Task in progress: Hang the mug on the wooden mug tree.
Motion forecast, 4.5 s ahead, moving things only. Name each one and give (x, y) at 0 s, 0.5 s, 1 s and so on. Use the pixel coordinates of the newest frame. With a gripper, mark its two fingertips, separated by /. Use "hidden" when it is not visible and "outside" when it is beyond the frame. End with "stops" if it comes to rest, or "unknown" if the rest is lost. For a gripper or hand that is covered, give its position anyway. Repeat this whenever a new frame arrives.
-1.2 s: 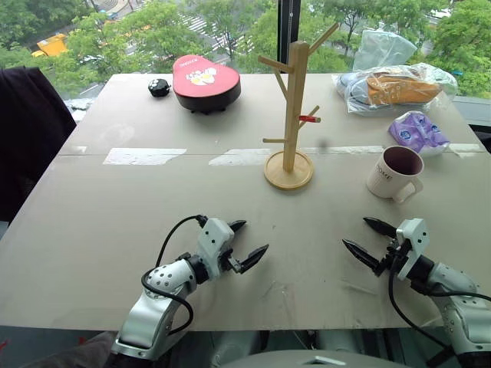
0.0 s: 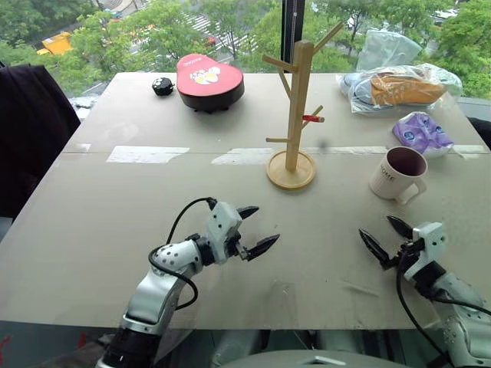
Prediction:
pale pink mug with HOME lettering: (398, 175) (393, 171) (390, 169) (386, 170) (378, 164) (353, 159) (328, 153) (308, 146) (306, 145) (308, 140)
left gripper: (259, 207)/(280, 235) (279, 199)/(296, 232) (288, 192)/(303, 229) (288, 188)/(304, 226) (284, 188)/(303, 223) (254, 171)/(281, 197) (241, 161)/(270, 185) (234, 156)/(265, 179) stops
right gripper: (358, 228)/(386, 215) (387, 208)/(414, 211) (398, 190)/(418, 200) (399, 183)/(409, 188) (396, 170)/(402, 169) (373, 155)/(376, 144) (349, 140)/(351, 130) (331, 128)/(331, 121) (325, 126)/(329, 114) (313, 125)/(329, 97)

